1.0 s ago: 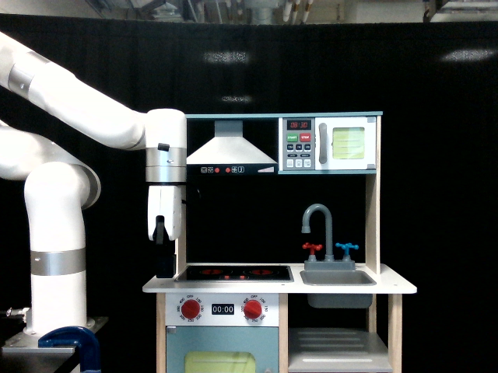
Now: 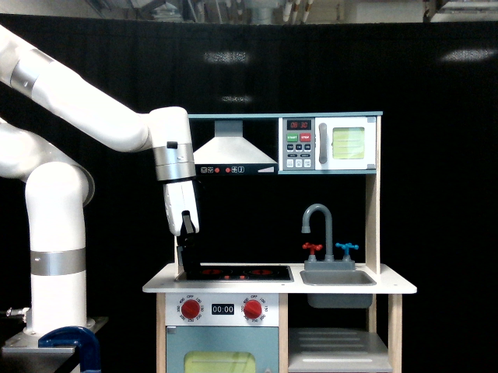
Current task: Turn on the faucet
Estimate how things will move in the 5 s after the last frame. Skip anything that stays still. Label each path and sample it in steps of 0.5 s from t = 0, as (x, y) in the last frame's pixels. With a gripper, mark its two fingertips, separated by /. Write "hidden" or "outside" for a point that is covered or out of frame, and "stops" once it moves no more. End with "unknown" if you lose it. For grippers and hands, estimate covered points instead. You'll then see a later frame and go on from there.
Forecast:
gripper: (186, 257)/(195, 265) (194, 239)/(223, 254) (218, 242)/(257, 251) (227, 239)/(266, 244) (227, 234)/(267, 237) (227, 230)/(266, 233) (226, 231)/(265, 233) (229, 228)/(268, 230) (229, 222)/(268, 224) (231, 220)/(269, 222) (242, 222)/(277, 224)

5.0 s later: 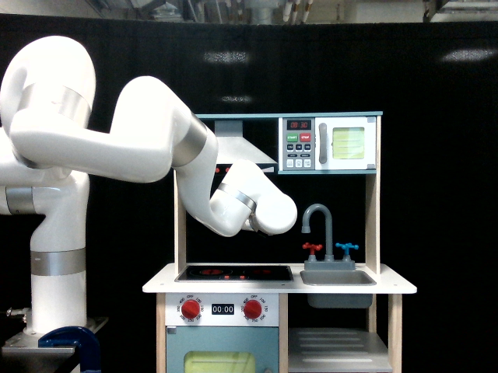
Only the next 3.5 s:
gripper: (242, 222)/(277, 224) (251, 225)/(285, 226) (258, 224)/(290, 226) (265, 228)/(297, 229) (274, 232)/(307, 233) (285, 235)/(319, 236) (297, 239)/(331, 240) (302, 241)/(336, 243)

